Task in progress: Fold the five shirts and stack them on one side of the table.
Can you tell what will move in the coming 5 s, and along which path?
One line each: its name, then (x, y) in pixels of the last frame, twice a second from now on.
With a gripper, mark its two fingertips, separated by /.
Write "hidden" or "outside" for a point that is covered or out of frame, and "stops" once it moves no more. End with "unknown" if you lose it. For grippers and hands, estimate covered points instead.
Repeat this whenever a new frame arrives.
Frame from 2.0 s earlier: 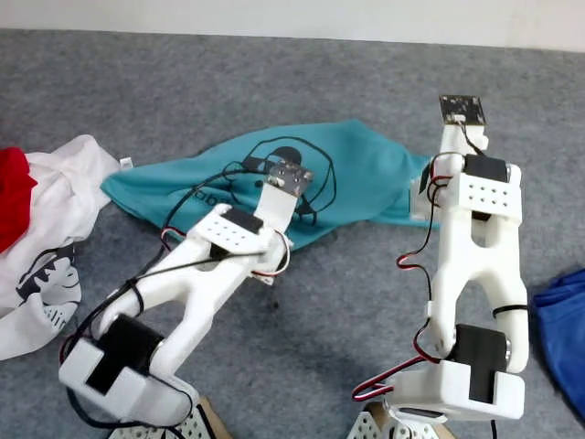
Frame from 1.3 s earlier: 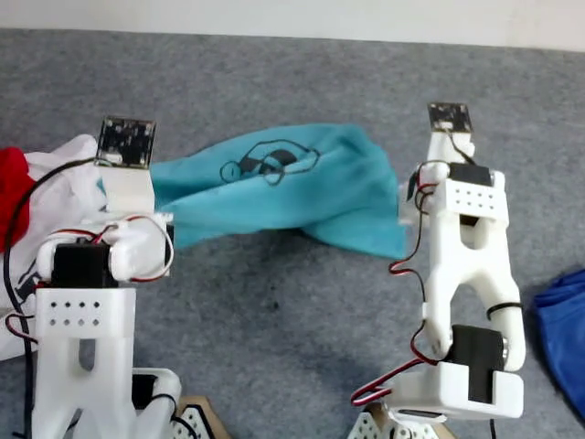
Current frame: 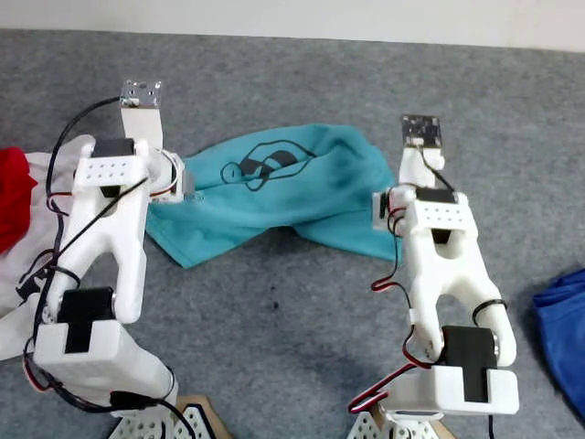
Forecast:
left gripper: (146, 194)/(189, 191) (155, 233)/(202, 235) (157, 235)/(197, 236) (157, 222)/(182, 222) (151, 204)/(160, 204) (142, 197)/(152, 195) (142, 206)/(161, 203) (145, 220)/(186, 214) (147, 218)/(191, 211) (148, 211)/(189, 205) (148, 208)/(177, 203)

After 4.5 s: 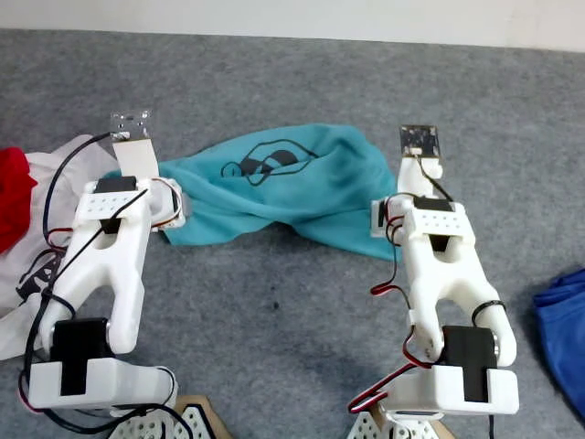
teal shirt: (265, 190) (264, 190) (264, 190) (264, 191) (263, 194) (261, 196) (262, 198) (262, 199) (262, 199) (261, 196) (249, 185)
left gripper: (148, 211)/(189, 205) (148, 208)/(177, 203) (147, 204)/(165, 202) (149, 203)/(157, 202) (141, 209)/(148, 208) (132, 211)/(139, 210) (132, 211)/(139, 210) (132, 211)/(139, 210) (133, 212)/(140, 211) (124, 198)/(132, 197) (82, 145)/(90, 143)
right gripper: (411, 225)/(388, 225) (411, 225)/(388, 225) (411, 225)/(388, 225) (411, 225)/(388, 225) (415, 221)/(390, 218) (411, 199)/(387, 196) (401, 195)/(384, 193) (391, 209)/(383, 209) (390, 208)/(384, 208) (410, 189)/(404, 188) (442, 161)/(434, 159)

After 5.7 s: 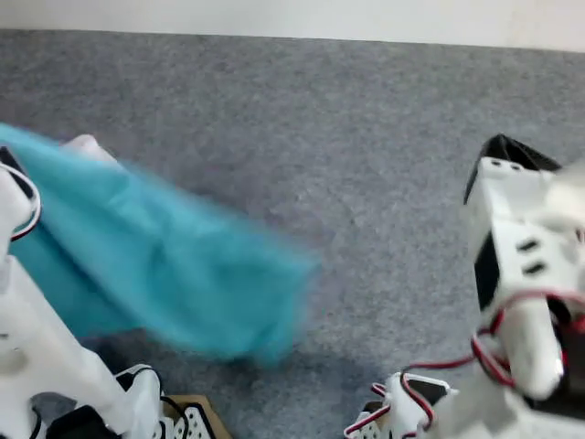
teal shirt: (144, 254) (119, 279) (121, 282) (120, 284) (118, 285) (117, 286) (117, 286) (120, 278) (137, 263) (203, 229) (239, 254)
left gripper: (0, 150)/(1, 146) (0, 158)/(3, 155) (10, 170)/(16, 165) (13, 180)/(20, 176) (7, 190)/(13, 185) (0, 198)/(4, 193) (0, 200)/(7, 196) (8, 203)/(16, 198) (27, 196)/(35, 191) (46, 173)/(53, 168) (105, 187)/(112, 183)
right gripper: (504, 137)/(496, 137) (457, 191)/(445, 190) (344, 268)/(329, 279) (266, 302)/(244, 337) (245, 289)/(215, 346) (239, 308)/(213, 365) (222, 341)/(207, 367) (229, 302)/(220, 316) (261, 240)/(254, 246) (365, 222)/(356, 225) (405, 258)/(396, 259)

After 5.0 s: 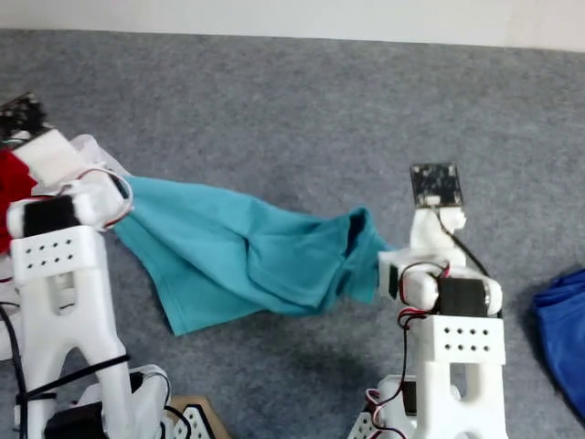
teal shirt: (239, 254) (256, 260) (256, 260) (256, 260) (256, 260) (256, 260) (256, 260) (245, 237) (233, 215) (224, 195) (227, 188)
left gripper: (105, 187)/(112, 183) (118, 187)/(125, 183) (118, 187)/(125, 183) (119, 189)/(126, 184) (119, 190)/(127, 185) (120, 190)/(127, 186) (120, 190)/(127, 186) (87, 159)/(95, 155) (54, 128)/(64, 124) (33, 103)/(43, 98) (58, 99)/(68, 94)
right gripper: (405, 258)/(396, 259) (422, 250)/(391, 252) (367, 265)/(340, 272) (360, 261)/(332, 268) (352, 258)/(323, 265) (350, 253)/(328, 258) (352, 248)/(342, 250) (392, 225)/(380, 224) (432, 201)/(418, 199) (457, 177)/(443, 173) (427, 148)/(415, 145)

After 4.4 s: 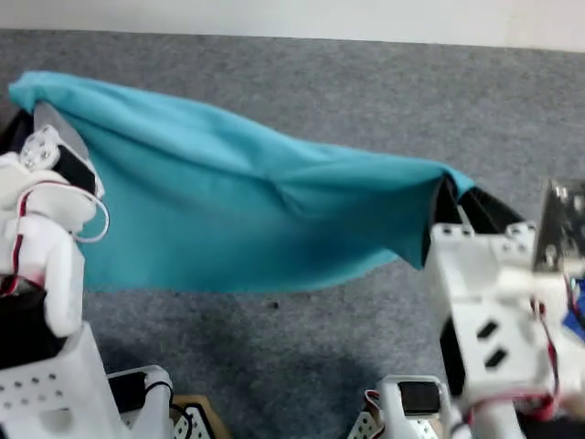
teal shirt: (224, 197) (226, 190) (228, 183) (231, 177) stops
left gripper: (27, 103)/(38, 99) (53, 99)/(63, 95) (79, 96)/(87, 91) (96, 86)/(109, 75) (77, 64)/(117, 27) (62, 72)/(113, 44) (66, 95)/(122, 65) (87, 167)/(145, 140) (99, 226)/(157, 199) stops
right gripper: (463, 183)/(449, 178) (433, 154)/(421, 151) (403, 125)/(393, 123) (381, 99)/(369, 99) (395, 88)/(365, 90) (411, 95)/(377, 95) (405, 146)/(369, 149) (380, 225)/(349, 233) (349, 299)/(323, 311) (333, 299)/(307, 314) (325, 295)/(301, 308)

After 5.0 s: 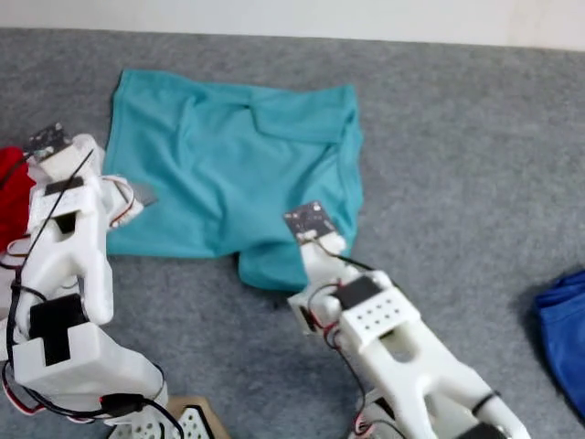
teal shirt: (234, 175) (233, 176) (231, 177) (235, 177) (256, 201) (266, 214) stops
left gripper: (101, 225)/(155, 198) (101, 233)/(154, 208) (102, 241)/(152, 218) (102, 241)/(152, 218) (97, 247)/(148, 222) (87, 221)/(143, 197) (116, 185)/(168, 158) (146, 156)/(190, 129) (149, 141)/(178, 122) (149, 138)/(162, 128) (150, 136)/(156, 131)
right gripper: (325, 295)/(301, 308) (322, 293)/(305, 302) (319, 291)/(309, 295) (354, 271)/(346, 273) (384, 302)/(376, 302) (415, 283)/(395, 281) (401, 217)/(375, 216) (377, 165)/(353, 165) (370, 147)/(348, 147) (368, 144)/(347, 144) (366, 148)/(347, 149)

